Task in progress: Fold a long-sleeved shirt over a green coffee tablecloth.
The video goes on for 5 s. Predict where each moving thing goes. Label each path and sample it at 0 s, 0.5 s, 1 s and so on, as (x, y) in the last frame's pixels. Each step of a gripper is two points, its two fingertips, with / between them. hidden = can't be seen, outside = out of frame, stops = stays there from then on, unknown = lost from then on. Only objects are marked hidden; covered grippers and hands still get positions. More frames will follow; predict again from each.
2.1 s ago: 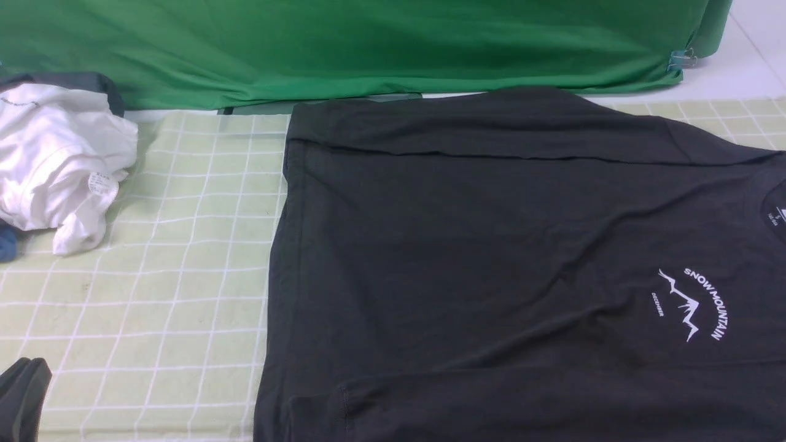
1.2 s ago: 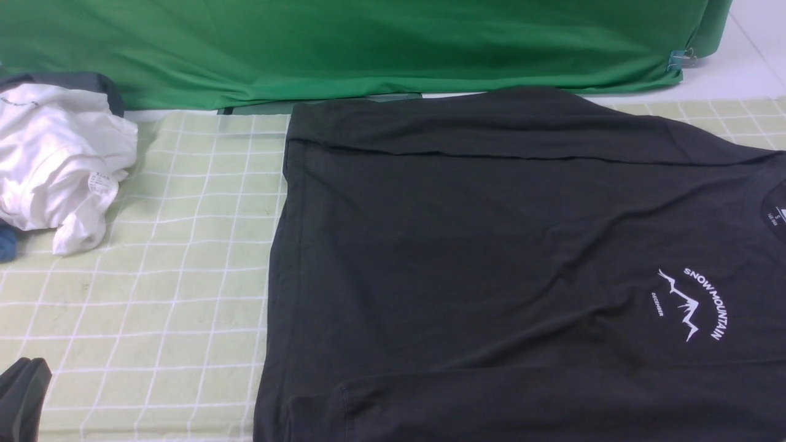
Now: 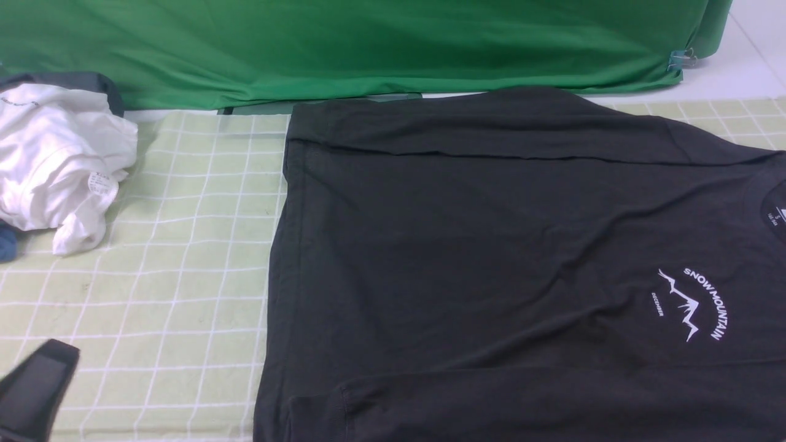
robot's left gripper: (65, 355)/(65, 354) (15, 207)/(17, 206) (268, 410)/(269, 410) (284, 405)/(317, 411) (286, 385)/(326, 393) (288, 404)/(320, 411) (300, 408)/(331, 413) (315, 409)/(316, 409) (343, 249)/(345, 249) (326, 209)/(328, 209) (297, 142)/(321, 133)

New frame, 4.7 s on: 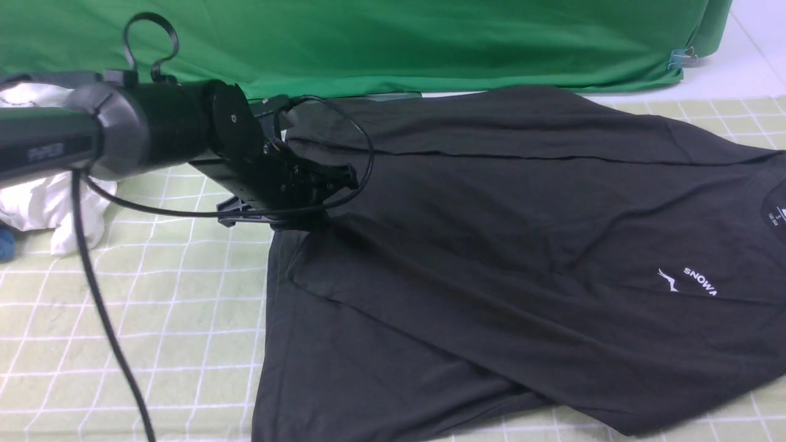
robot's left gripper: (318, 222)/(322, 221) (306, 121)/(335, 104) (328, 157)/(346, 132) (318, 148)/(333, 122) (318, 108)/(323, 100) (324, 112)/(325, 111) (325, 149)/(335, 134) (313, 141)/(329, 118) (311, 131)/(316, 122) (319, 52)/(320, 51) (325, 192)/(326, 191)

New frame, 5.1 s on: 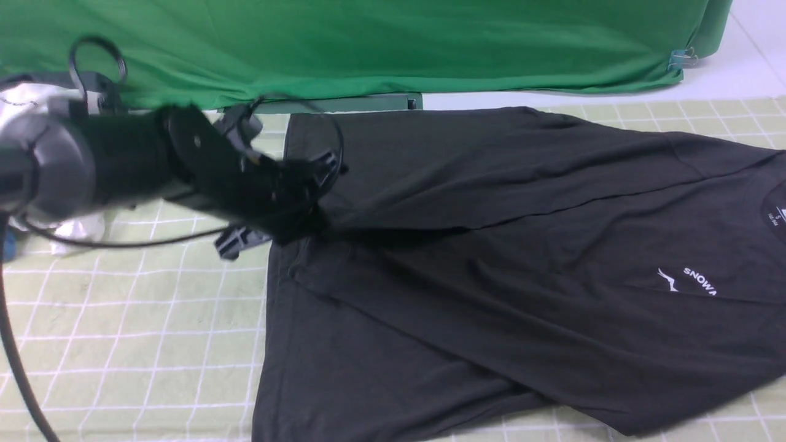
black long-sleeved shirt: (522, 273) (522, 273) (522, 273) (522, 273) (522, 273) (522, 273) (522, 272) (522, 271) (520, 285) (515, 319) (515, 320)
robot's left gripper: (322, 220)/(324, 219) (306, 246)/(313, 242) (203, 219)/(243, 206) (239, 435)/(282, 434) outside outside (274, 426)/(277, 426) (266, 417)/(269, 417) (260, 433)/(263, 433) outside outside
robot's right gripper: outside outside outside outside outside outside (671, 439)/(701, 402) outside/(650, 402) (644, 421)/(645, 417) outside (685, 426)/(688, 423)

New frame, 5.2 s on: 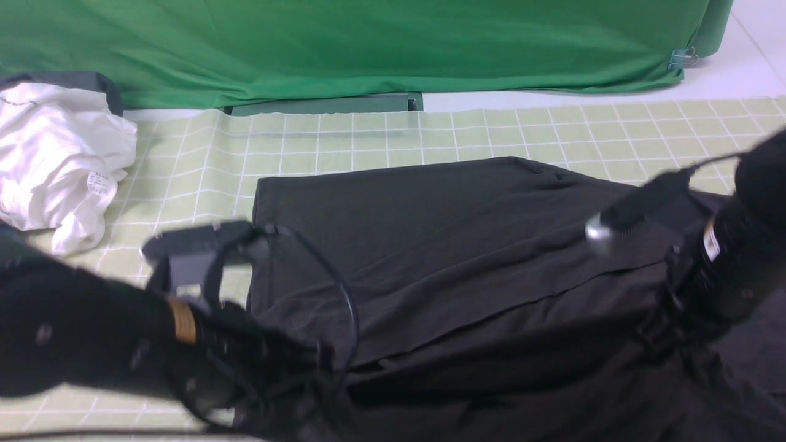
black long-sleeved shirt: (516, 313) (505, 277) (498, 254) (497, 246) (490, 243) (489, 240) (480, 230) stops
robot's left gripper: (290, 389)/(293, 389) (259, 242)/(261, 242) (263, 197)/(265, 196) (265, 170)/(267, 170) (257, 155)/(259, 154) (257, 156)/(259, 155) (254, 145)/(256, 144) (259, 169)/(262, 169) (228, 104)/(262, 94) (223, 102)/(266, 89) (226, 105)/(269, 92)
robot's right gripper: (670, 336)/(673, 334) (595, 205)/(597, 203) (552, 160)/(555, 158) (544, 147)/(560, 138) (556, 161)/(578, 151) (552, 189)/(558, 186) (552, 144)/(553, 144) (555, 129)/(556, 129) (621, 73)/(652, 58) outside outside

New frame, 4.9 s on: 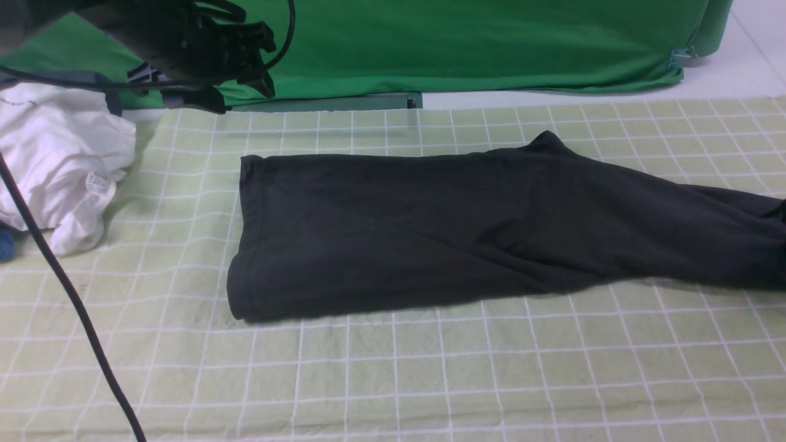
black long-sleeved shirt: (481, 228) (487, 229) (498, 232) (499, 233) (511, 237) (537, 241) (511, 239) (456, 240) (451, 240) stops
robot's left gripper: (225, 103)/(268, 90) (227, 107)/(269, 95) (226, 110)/(270, 99) (226, 111)/(270, 100) (228, 151)/(272, 142) (242, 200)/(262, 199) (219, 94)/(226, 92) (225, 75)/(232, 72) (218, 94)/(225, 91) (254, 239)/(270, 236) (267, 273)/(312, 267)
robot's right gripper: outside outside outside outside outside outside (603, 97)/(606, 97) (342, 170)/(347, 169) (365, 187)/(412, 175) (563, 286)/(608, 264) (544, 327)/(585, 308)

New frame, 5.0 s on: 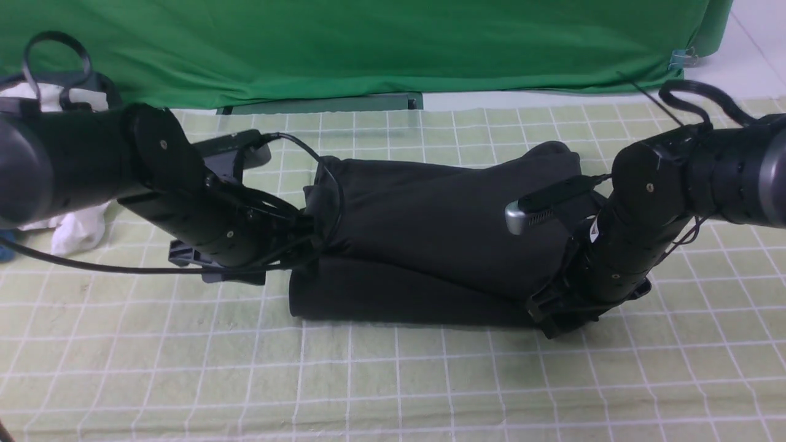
black long-sleeved shirt: (447, 241) (447, 242) (455, 265) (468, 307) stops
robot's left gripper: (267, 273)/(312, 267) (297, 306)/(329, 298) (317, 327)/(321, 327) (324, 384)/(331, 384) (255, 295)/(295, 302) (278, 267)/(314, 271) (290, 260)/(290, 260) (301, 264)/(302, 264) (320, 212)/(321, 212) (323, 198)/(324, 198) (312, 174)/(313, 174)
robot's right gripper: (544, 327)/(585, 308) (546, 328)/(585, 309) (602, 356)/(607, 354) (621, 386)/(637, 377) (679, 319)/(692, 311) outside outside outside outside outside outside

